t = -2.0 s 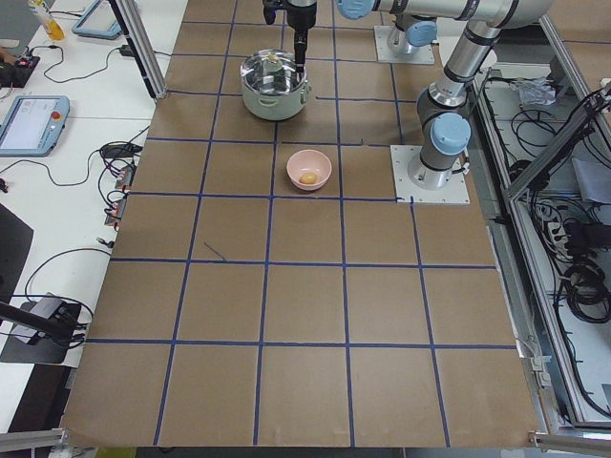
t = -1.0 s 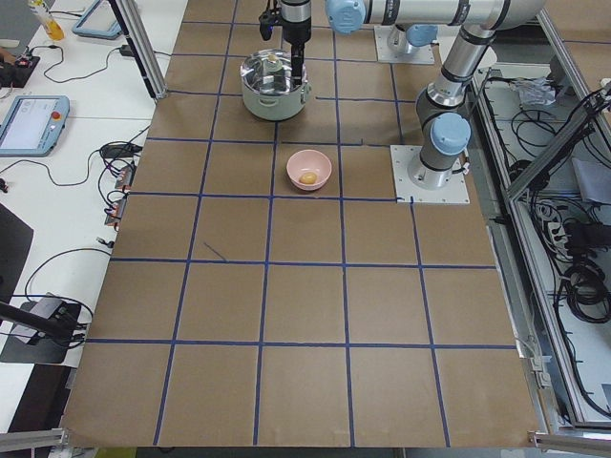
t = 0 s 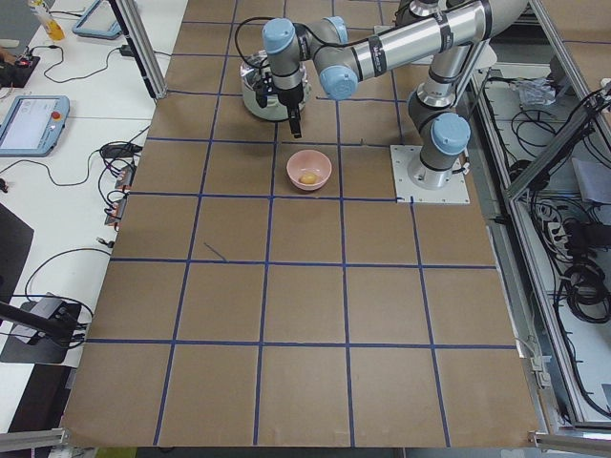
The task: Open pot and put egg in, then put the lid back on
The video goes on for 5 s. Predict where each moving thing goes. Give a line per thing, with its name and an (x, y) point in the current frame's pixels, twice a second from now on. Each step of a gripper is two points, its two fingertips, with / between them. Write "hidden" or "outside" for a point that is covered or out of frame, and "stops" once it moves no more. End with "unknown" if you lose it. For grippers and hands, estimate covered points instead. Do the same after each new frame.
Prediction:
glass pot lid: (273, 71) (273, 71) (273, 71) (273, 71) (273, 71) (273, 71) (273, 71) (273, 71) (273, 70) (274, 59) (276, 40)
robot's left gripper: (299, 136)/(297, 116) (301, 159)/(298, 139) (312, 171)/(306, 152) (315, 174)/(309, 155) (316, 174)/(309, 155) (317, 175)/(309, 156) (317, 176)/(309, 157) (315, 178)/(307, 159) (311, 180)/(303, 161) (312, 184)/(304, 165) (312, 185)/(305, 167)
robot's right gripper: outside outside outside (262, 3)/outside (248, 39)/(251, 26) (264, 68)/(265, 53) (269, 71)/(270, 57) (270, 68)/(271, 57) (271, 65)/(271, 56) (270, 65)/(271, 56) (274, 40)/(275, 32)

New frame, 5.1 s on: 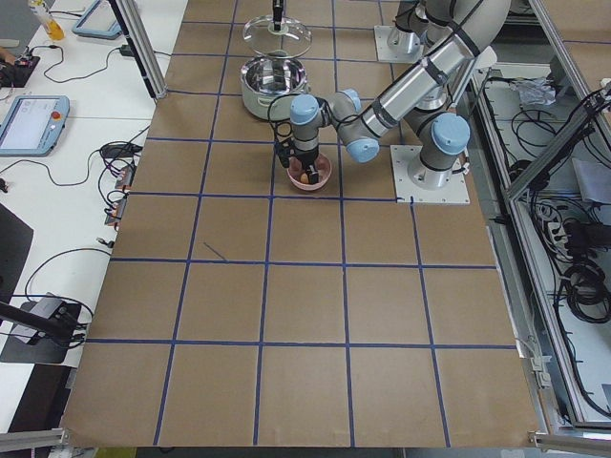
brown egg: (308, 177) (308, 177) (308, 177) (308, 177) (305, 177) (293, 162) (283, 134) (273, 102) (264, 73) hidden hidden
glass pot lid: (277, 36) (288, 16) (297, 0) (297, 0) (297, 0) (297, 0) hidden hidden hidden hidden hidden
robot's left gripper: (313, 185)/(306, 168) (314, 184)/(308, 170) (314, 184)/(309, 171) (313, 182)/(309, 173) (311, 182)/(307, 173) (299, 171)/(295, 162) (282, 127)/(279, 118) (272, 90)/(272, 80) (269, 82)/(270, 72) (275, 91)/(276, 82) (274, 94)/(276, 84)
robot's right gripper: (277, 31)/(277, 23) outside outside outside outside outside outside stops

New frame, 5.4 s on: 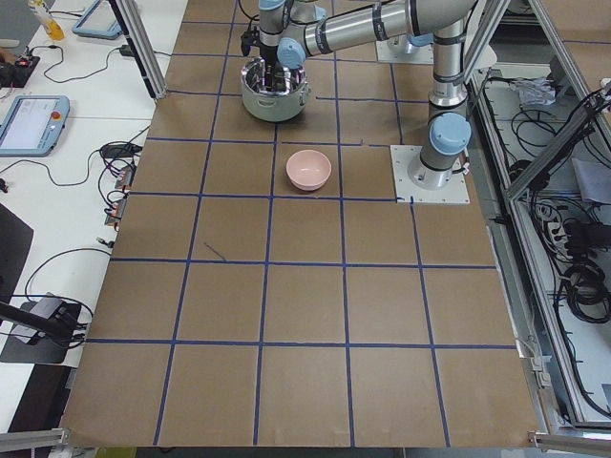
robot's left gripper: (270, 91)/(272, 77) (268, 77)/(270, 61) (283, 74)/(285, 55) (296, 69)/(297, 51) stops

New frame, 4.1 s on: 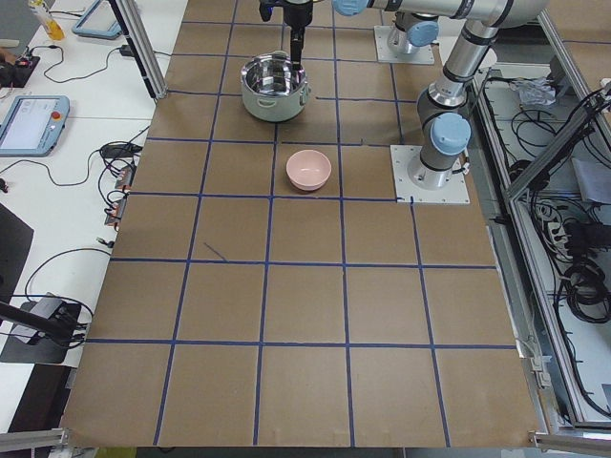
robot's right gripper: outside outside outside outside outside outside (278, 20)/(278, 12) (273, 57)/(274, 49) (274, 64)/(275, 56) (275, 66)/(276, 58) (277, 68)/(278, 60)

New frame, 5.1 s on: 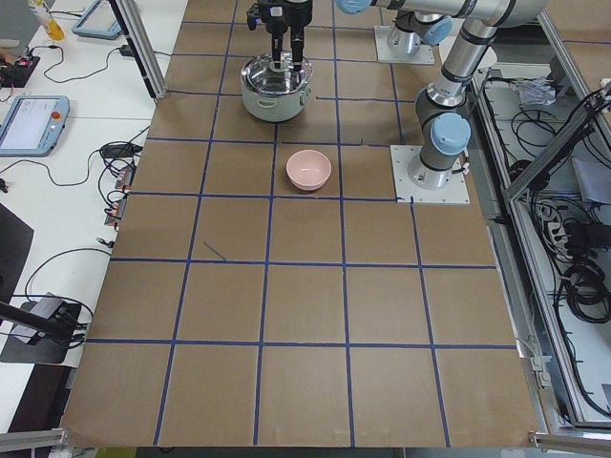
robot's right gripper: (276, 68)/(277, 60) (272, 66)/(273, 58) (271, 67)/(272, 59) (271, 67)/(272, 58) (266, 55)/(268, 41) outside outside stops

